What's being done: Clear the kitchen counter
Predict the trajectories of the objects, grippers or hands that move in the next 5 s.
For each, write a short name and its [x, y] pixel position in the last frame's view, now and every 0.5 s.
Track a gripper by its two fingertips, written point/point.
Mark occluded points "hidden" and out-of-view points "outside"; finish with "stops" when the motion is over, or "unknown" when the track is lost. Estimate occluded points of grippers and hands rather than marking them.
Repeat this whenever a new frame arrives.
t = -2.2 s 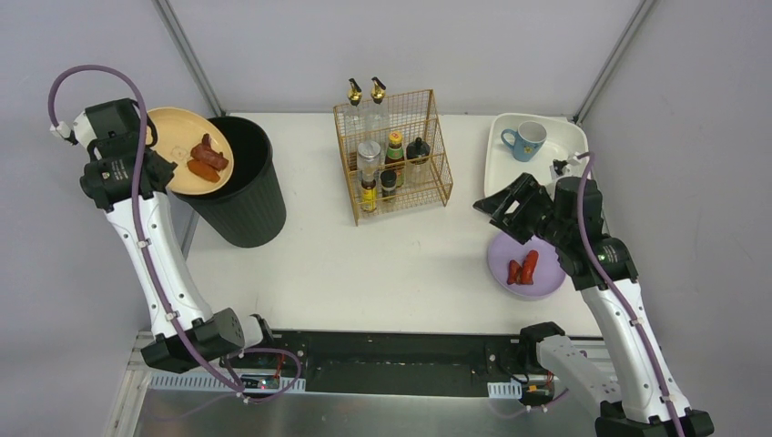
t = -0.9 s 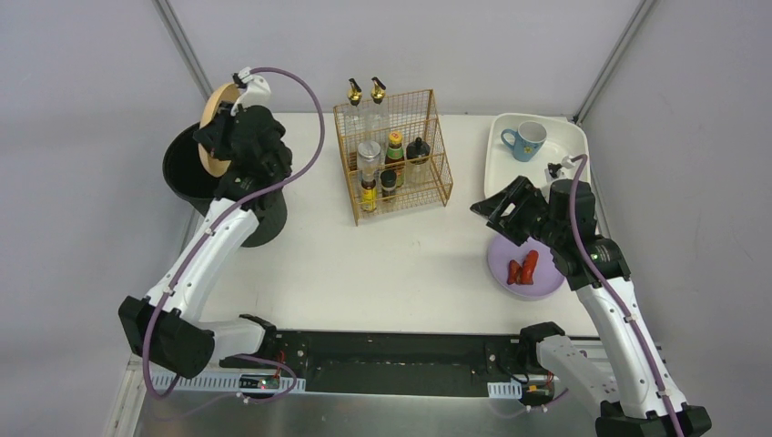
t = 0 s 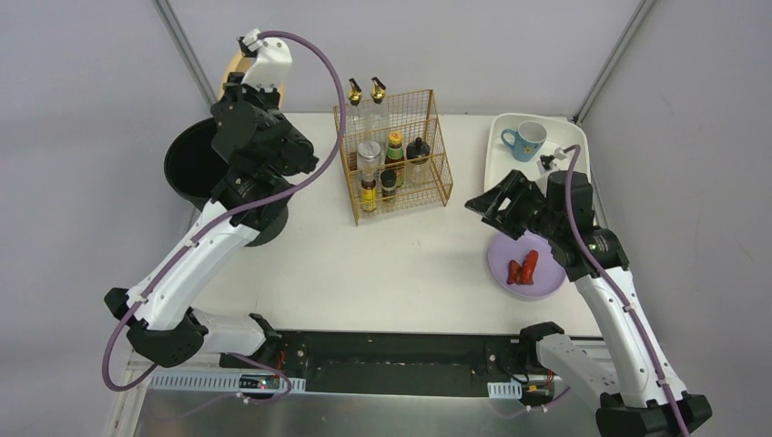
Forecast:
orange plate: [253, 82] [328, 112] [387, 145] [414, 180] [433, 202] [448, 193] [490, 173] [518, 176] [539, 181] [533, 188] [531, 190]
robot's left gripper: [211, 103]/[211, 103] [288, 110]/[289, 110] [345, 145]/[345, 145] [373, 183]/[374, 183] [391, 202]/[391, 202] [377, 199]/[402, 196] [358, 206]/[385, 203] [353, 216]/[381, 214] [350, 219]/[377, 218] stops
robot's right gripper: [467, 204]/[482, 216] [457, 204]/[472, 213] [454, 205]/[469, 213] [458, 203]/[474, 208] [460, 205]/[462, 206] [465, 204]/[467, 205] [515, 185]/[517, 187] [553, 189]/[555, 192] [555, 196]/[557, 199] [549, 191]/[555, 205] [544, 196]/[553, 213]

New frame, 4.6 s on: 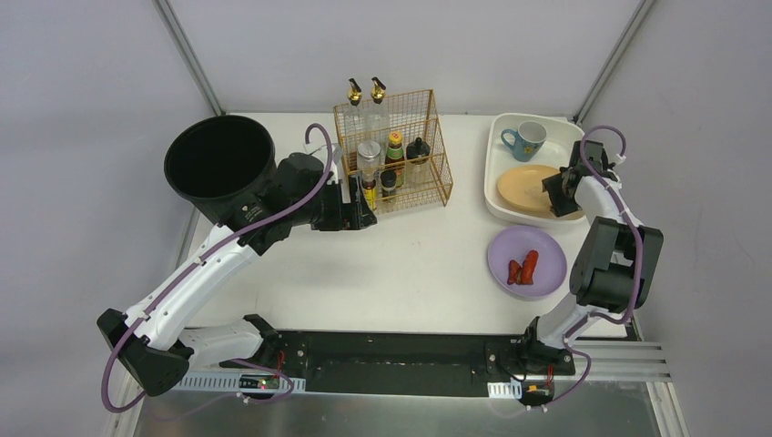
purple plate: [526, 262] [526, 262] [526, 262] [526, 262] [526, 262] [526, 262] [521, 261] [493, 257] [466, 255] [460, 254] [460, 254]
long red sausage: [528, 267] [528, 267] [528, 267] [528, 267] [528, 267] [528, 267] [523, 266] [495, 261] [470, 260] stops
short red sausage: [513, 272] [513, 272] [513, 272] [513, 272] [513, 272] [513, 272] [506, 271] [480, 269] [457, 270] [451, 270] [451, 269]
robot's left gripper: [347, 219]/[375, 218] [347, 219]/[374, 218] [352, 223]/[378, 223] [387, 247]/[415, 246] [400, 248]/[428, 243] [400, 247]/[427, 241] [394, 244]/[422, 238] [393, 244]/[420, 238] [385, 243]/[413, 237] [378, 251]/[406, 242] [383, 264]/[411, 251]
robot's right gripper: [547, 191]/[554, 208] [545, 196]/[555, 214] [550, 202]/[563, 221] [523, 226]/[539, 245] [506, 248]/[506, 248] [500, 254]/[500, 254] [494, 261]/[494, 261] [465, 258]/[465, 258] [429, 261]/[429, 261] [449, 230]/[455, 234] [470, 233]/[483, 240]

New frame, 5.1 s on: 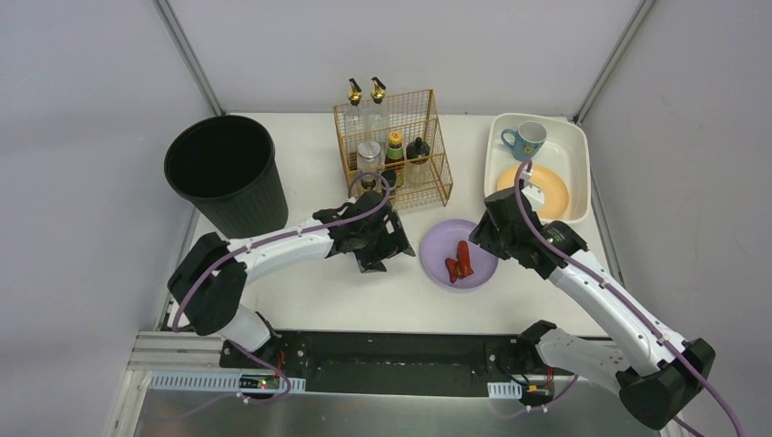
purple plate: [460, 254] [460, 254] [460, 254] [460, 249] [461, 259] [471, 249] [443, 189] [410, 157] [346, 120] [268, 98] [215, 112]
long red sausage: [464, 258] [464, 258] [464, 258] [467, 254] [463, 257] [471, 245] [432, 202] [395, 177] [338, 142] [267, 123] [219, 137]
short red sausage: [451, 269] [451, 269] [451, 269] [456, 267] [455, 274] [462, 264] [435, 219] [402, 192] [348, 156] [282, 133] [237, 147]
brown chicken drumstick: [460, 269] [460, 269] [460, 269] [464, 266] [464, 271] [473, 259] [454, 203] [423, 174] [364, 133] [290, 109] [242, 121]
robot's left gripper: [387, 267]/[413, 253] [400, 267]/[424, 254] [420, 262]/[436, 253] [430, 261]/[431, 261] [430, 268]/[431, 268] [431, 260]/[432, 260] [410, 208]/[411, 208] [373, 174]/[374, 174] [315, 144]/[315, 144] [243, 131]/[243, 130] [194, 146]/[194, 146]
robot's right gripper: [473, 234]/[486, 241] [477, 241]/[489, 248] [476, 246]/[489, 252] [479, 248]/[491, 255] [483, 251]/[496, 257] [496, 233]/[509, 239] [500, 231]/[512, 238] [506, 233]/[517, 240] [494, 239]/[505, 245] [482, 241]/[493, 246] [476, 242]/[488, 247]

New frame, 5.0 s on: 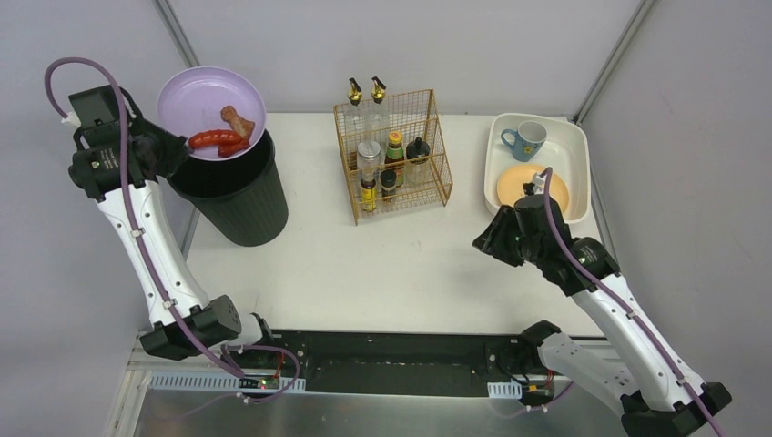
purple plate: [211, 113] [185, 144] [187, 144] [194, 139] [201, 118] [205, 104] [216, 92] [290, 120] [337, 156] [385, 192] [390, 198]
long red sausage: [215, 139] [193, 166] [195, 169] [203, 167] hidden hidden hidden hidden hidden hidden hidden
short red sausage: [233, 148] [212, 173] [211, 176] [217, 173] hidden hidden hidden hidden hidden hidden hidden
brown chicken drumstick: [238, 122] [216, 150] [216, 152] [223, 148] hidden hidden hidden hidden hidden hidden hidden
robot's left gripper: [189, 149]/[189, 148] [159, 177]/[159, 177] [160, 171]/[161, 171] [162, 156]/[162, 156] [178, 128]/[178, 128] [172, 107]/[173, 107] [173, 115]/[174, 115] [260, 141]/[260, 141] [331, 178]/[331, 178] [349, 204]/[349, 204] [351, 208]/[351, 208]
robot's right gripper: [476, 242]/[487, 247] [472, 241]/[484, 246] [470, 246]/[481, 251] [469, 248]/[480, 253] [466, 252]/[476, 257] [464, 252]/[474, 257] [464, 252]/[475, 257] [466, 238]/[478, 243] [459, 218]/[472, 224] [438, 205]/[452, 213] [426, 211]/[437, 216]

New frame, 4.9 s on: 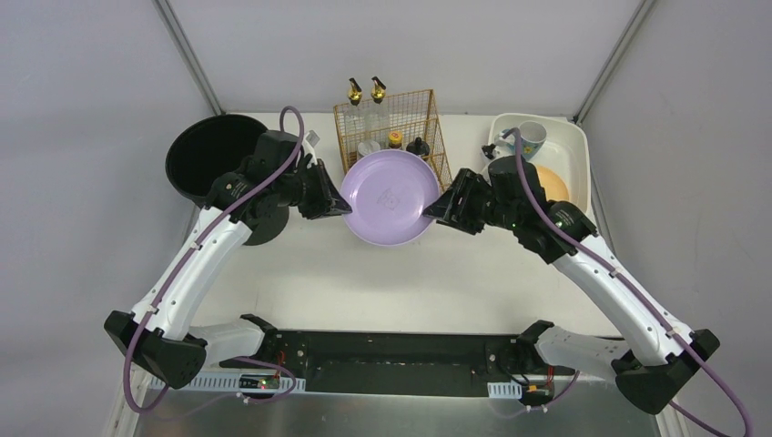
purple plate: [390, 198] [390, 200] [403, 198] [465, 178] [511, 175] [529, 184] stops
robot's left gripper: [351, 208]/[351, 208] [353, 210]/[353, 210] [350, 213]/[366, 207] [351, 217]/[371, 210] [348, 222]/[372, 217] [344, 230]/[371, 226] [344, 230]/[371, 227] [343, 230]/[370, 226] [337, 225]/[367, 223] [329, 213]/[361, 210] [321, 206]/[355, 202]
robot's right gripper: [425, 211]/[437, 217] [429, 213]/[431, 214] [432, 216]/[432, 216] [487, 198]/[487, 198] [534, 203]/[534, 203] [547, 214]/[547, 214] [550, 202]/[555, 215] [554, 194]/[561, 212] [549, 162]/[568, 192] [481, 165]/[514, 184] [438, 183]/[474, 190]

